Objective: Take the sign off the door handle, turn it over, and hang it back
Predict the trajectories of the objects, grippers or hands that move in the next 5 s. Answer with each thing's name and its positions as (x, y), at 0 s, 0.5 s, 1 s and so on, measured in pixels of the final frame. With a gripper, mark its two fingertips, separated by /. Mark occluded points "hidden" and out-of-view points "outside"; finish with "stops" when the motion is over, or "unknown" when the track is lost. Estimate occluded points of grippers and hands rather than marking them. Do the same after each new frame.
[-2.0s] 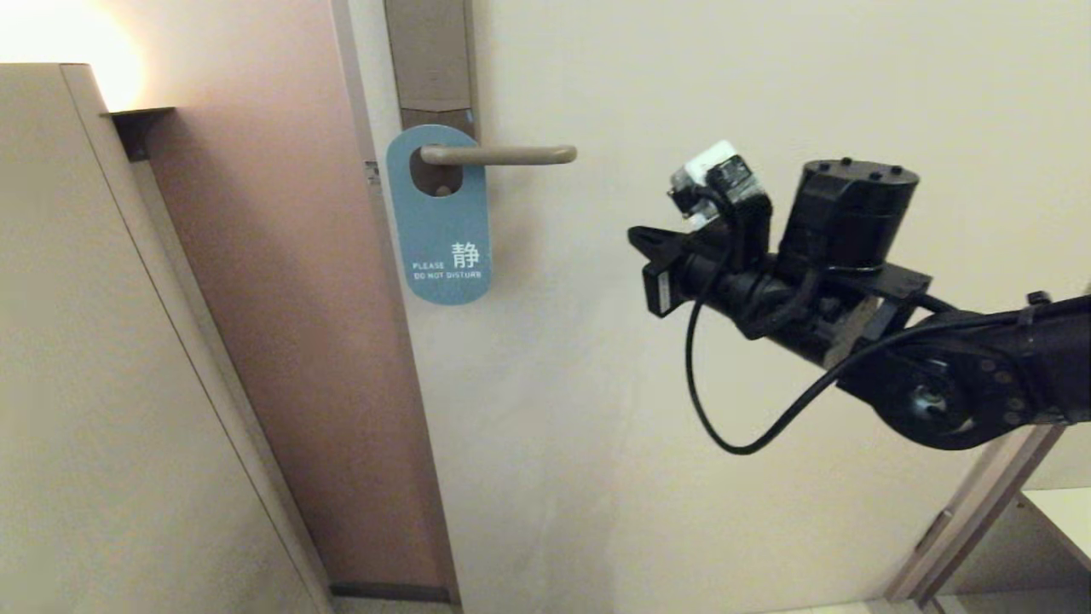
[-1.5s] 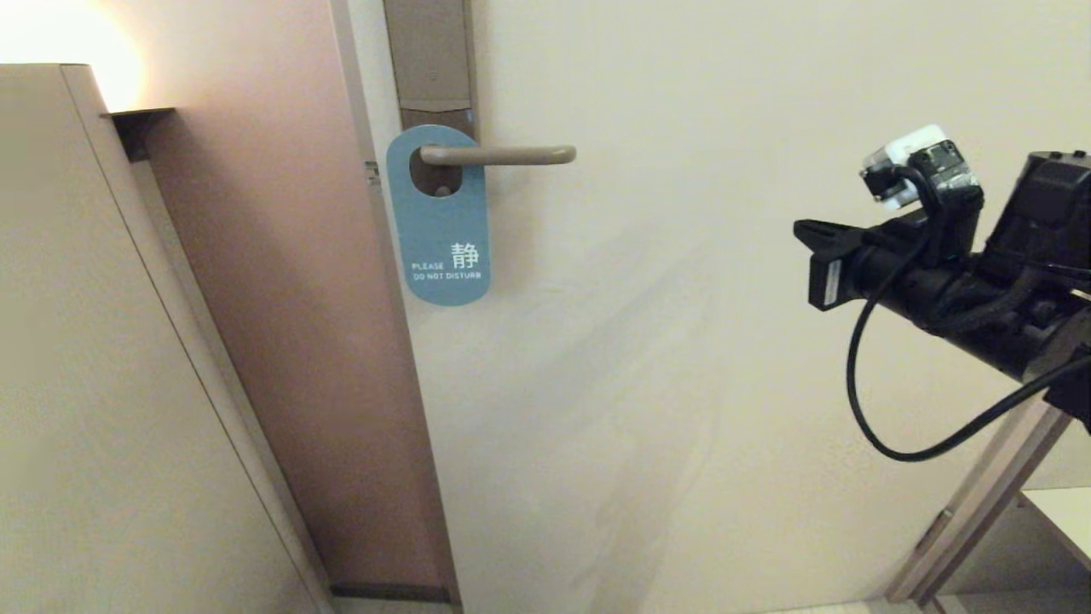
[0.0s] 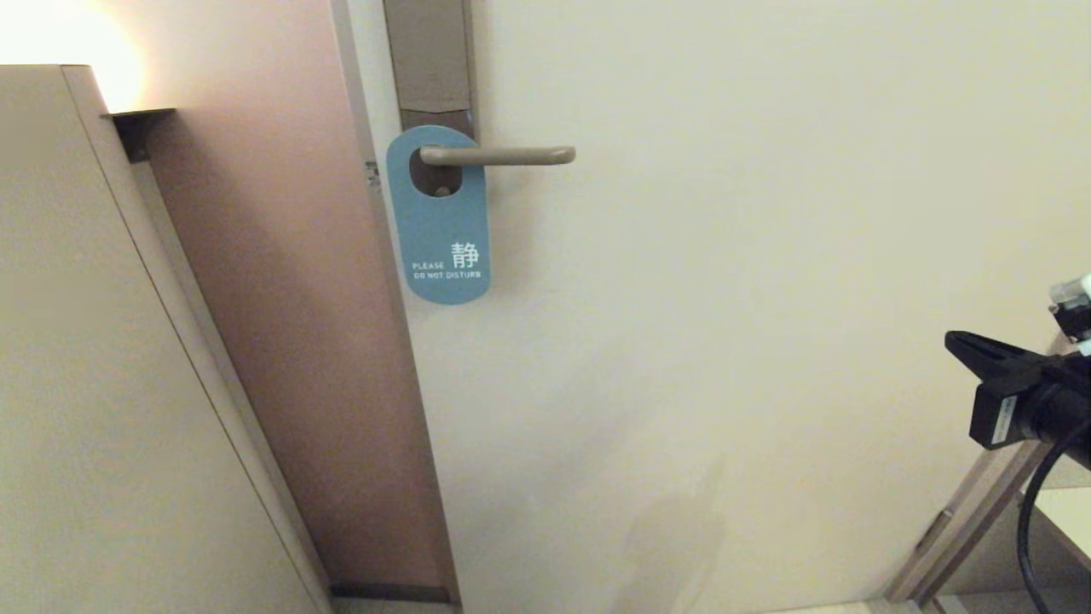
robot's right gripper: (947, 333)/(949, 332) (964, 368)/(966, 367) (978, 427)/(980, 426) (1002, 490)/(1004, 490) (1039, 550)/(1042, 550) outside outside outside outside stops

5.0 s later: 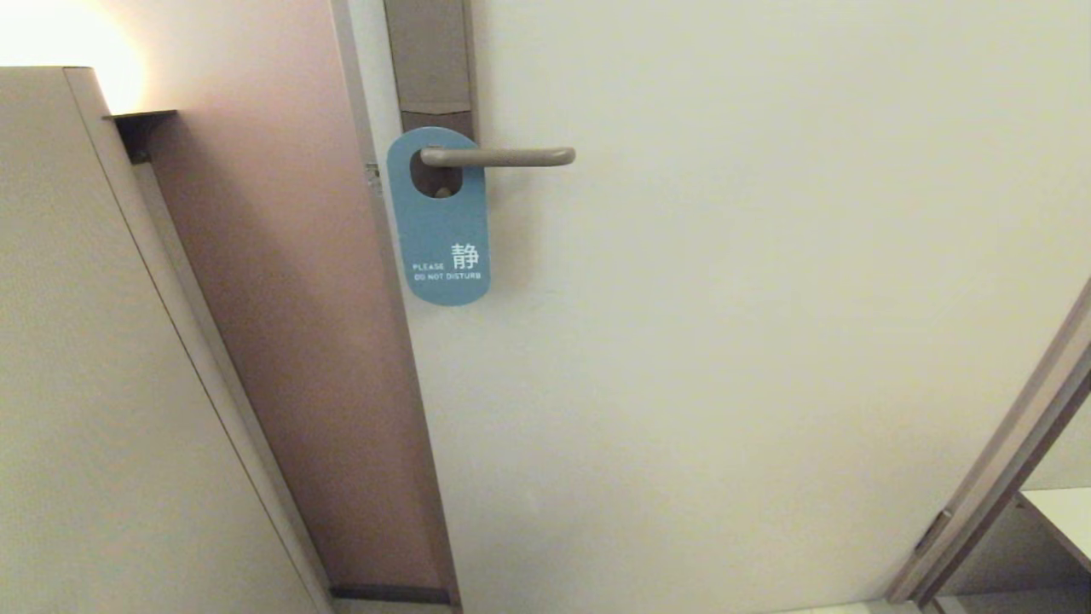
robot's left gripper: outside outside outside outside outside outside outside outside (120, 403)/(122, 404) (182, 406)/(183, 406) (250, 335)/(252, 335)

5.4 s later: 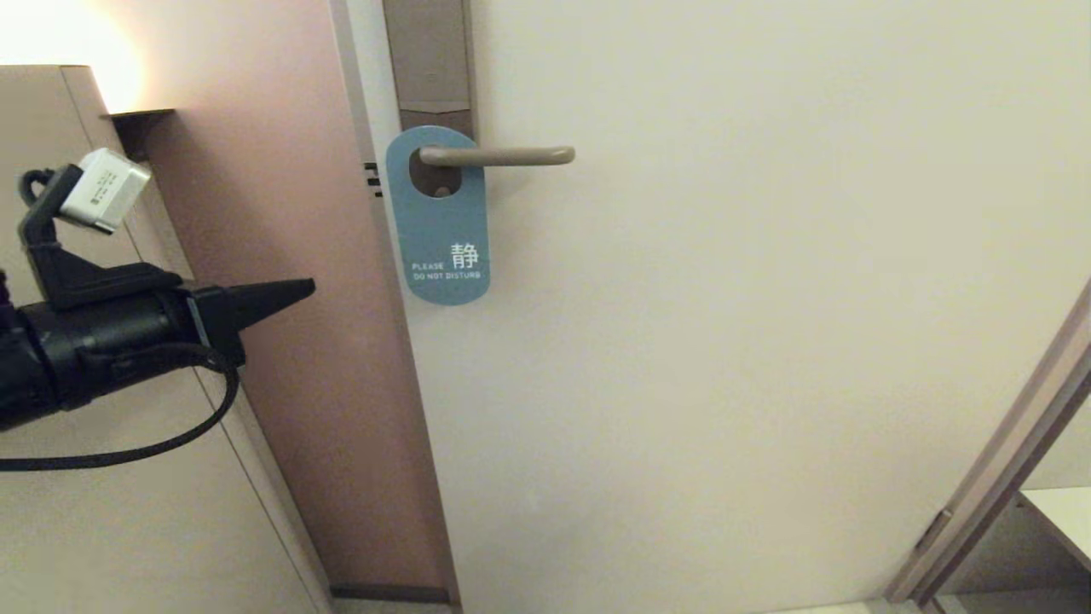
robot's left gripper: (305, 293)/(307, 294) (321, 280)/(322, 280) (306, 279)/(342, 283) (320, 248)/(371, 257) (358, 247)/(398, 251) (390, 236)/(422, 240) (413, 256)/(445, 262) (409, 270)/(441, 277) (385, 276)/(418, 284) (367, 256)/(401, 262) (406, 246)/(439, 253)

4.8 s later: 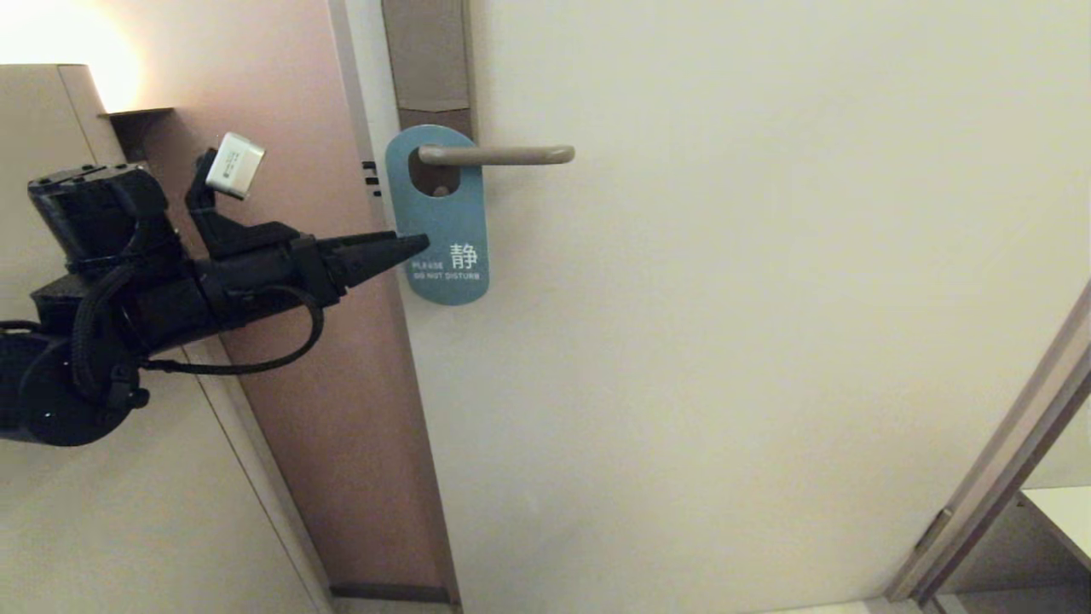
blue do-not-disturb sign: (438, 217) (440, 215) (436, 217) (438, 216) (442, 215) (446, 216) (450, 216) (447, 210) (457, 211) (467, 211) (471, 220)
robot's left gripper: (391, 243)/(424, 249) (415, 250)/(448, 257) (434, 248)/(467, 256) (463, 239)/(497, 249) (468, 244)/(502, 254) (476, 243)/(492, 248) (483, 239)/(484, 239) (480, 231)/(481, 231) (502, 229)/(503, 229) (505, 222)/(506, 223) (508, 222)/(509, 222)

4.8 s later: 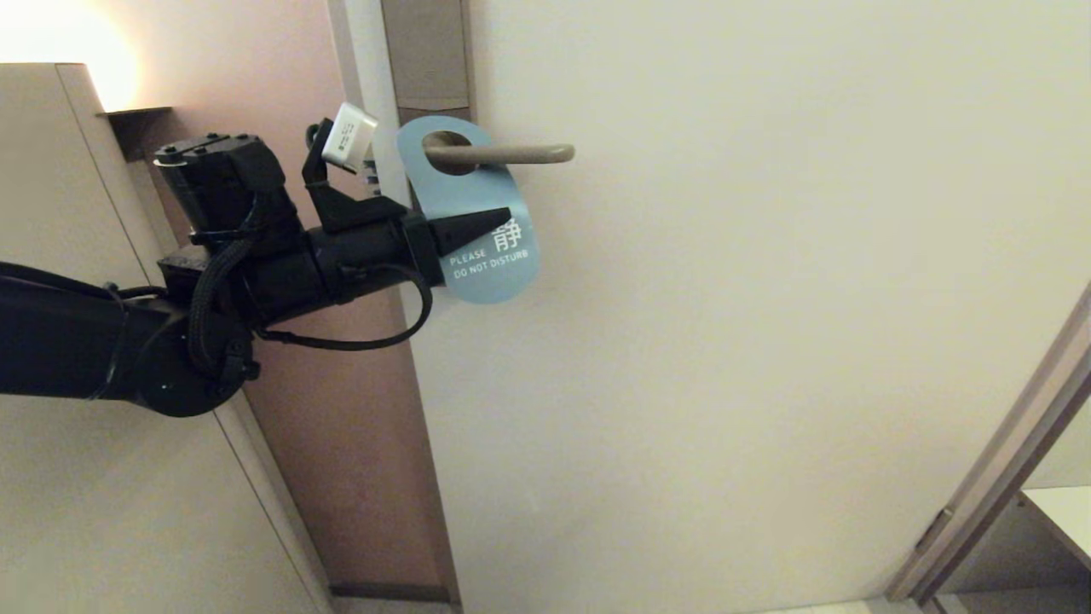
blue do-not-disturb sign: (469, 211) (474, 230) (479, 225) (483, 220) (490, 225) (501, 221) (506, 213) (517, 220) (520, 220) (519, 205) (527, 207)
robot's left gripper: (507, 220)/(509, 221) (515, 251)/(516, 252) (515, 261)/(517, 262) (515, 251)/(516, 252) (516, 259)/(517, 260) (529, 251)/(531, 252) (534, 243)/(536, 243) (551, 247)/(553, 248) (551, 244)/(553, 245) (549, 228)/(551, 229) (554, 225)/(555, 226)

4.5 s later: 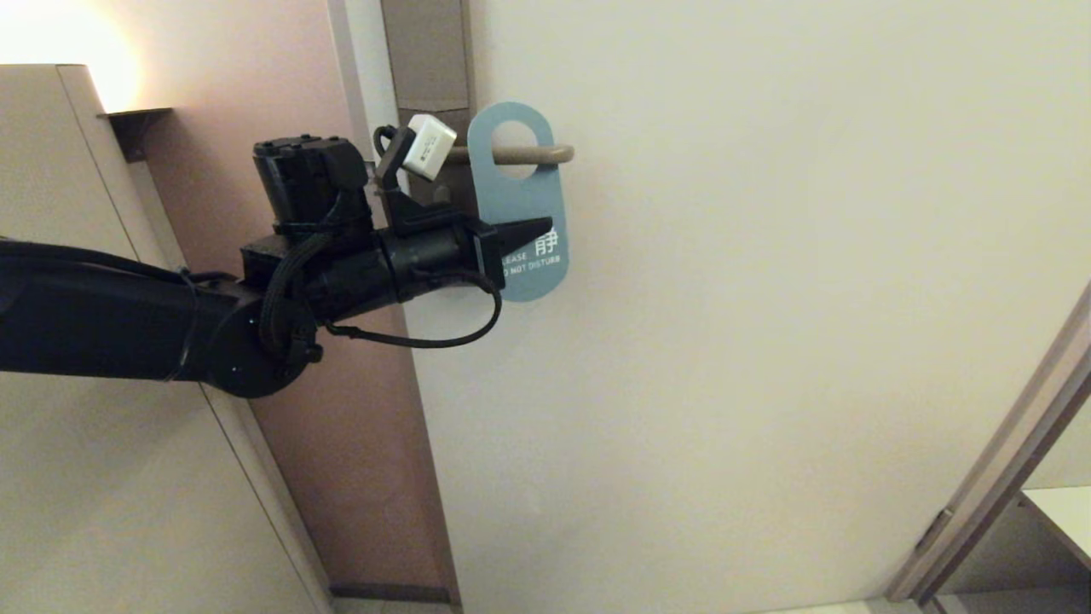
blue do-not-disturb sign: (518, 205) (526, 206) (534, 208) (541, 209) (545, 204) (556, 201) (579, 201) (607, 217) (664, 256) (753, 308) (779, 359)
robot's left gripper: (549, 230)/(550, 231) (553, 224)/(555, 225) (565, 241)/(567, 242) (565, 236)/(567, 237) (562, 232)/(564, 233) (573, 229)/(574, 230) (590, 231)/(592, 232) (625, 253)/(627, 255) (665, 286)/(668, 288) (772, 394)/(775, 398) (807, 456)/(811, 461)

